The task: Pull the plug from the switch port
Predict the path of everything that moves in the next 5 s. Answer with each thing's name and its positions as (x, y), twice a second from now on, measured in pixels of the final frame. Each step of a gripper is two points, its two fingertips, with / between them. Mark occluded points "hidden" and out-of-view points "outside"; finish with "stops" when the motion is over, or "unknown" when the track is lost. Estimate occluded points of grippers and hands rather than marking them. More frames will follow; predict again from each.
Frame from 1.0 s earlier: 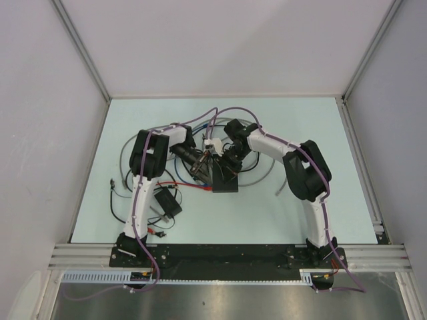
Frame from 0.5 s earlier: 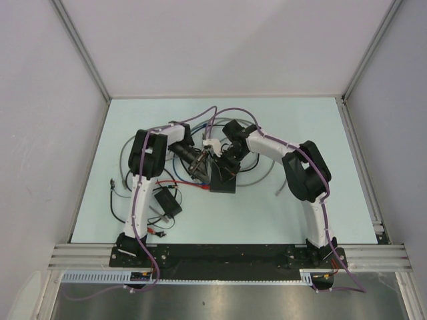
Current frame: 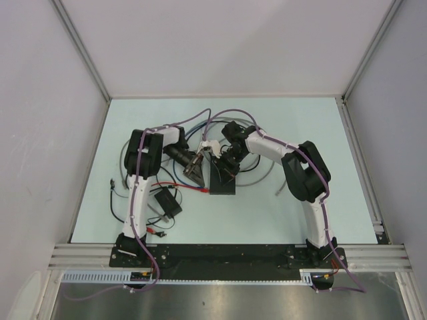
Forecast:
blue network cable: (175, 152) (174, 150) (169, 144) (165, 146) stops
robot's left gripper: (205, 186)/(205, 186) (199, 179)/(199, 179) (182, 169)/(183, 169) (169, 163)/(171, 165) (196, 163)/(198, 164) (204, 173)/(207, 174) (208, 180)/(210, 181) (208, 187)/(210, 187) (209, 189)/(210, 188) stops
robot's right gripper: (222, 185)/(222, 185) (222, 185)/(222, 185) (223, 185)/(223, 183) (233, 168)/(234, 166) (229, 161)/(231, 157) (227, 178)/(227, 178) stops

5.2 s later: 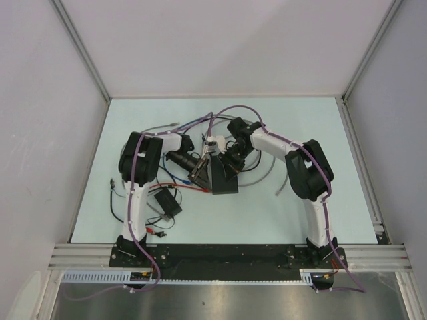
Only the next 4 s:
red network cable: (155, 186) (155, 186) (155, 186) (155, 185) (152, 183) (143, 179) (138, 178) (135, 177) (133, 177)
robot's left gripper: (210, 190)/(211, 190) (211, 192)/(211, 192) (212, 191)/(212, 191) (210, 189)/(210, 189) (205, 190)/(205, 190) (188, 169)/(188, 169) (163, 144)/(165, 145) (152, 122)/(166, 131) (147, 82)/(166, 89)
robot's right gripper: (227, 180)/(227, 180) (226, 181)/(226, 181) (226, 181)/(226, 181) (226, 182)/(226, 182) (226, 182)/(226, 182) (226, 175)/(227, 174) (238, 129)/(240, 127) (249, 113)/(260, 108) (275, 106)/(295, 103)

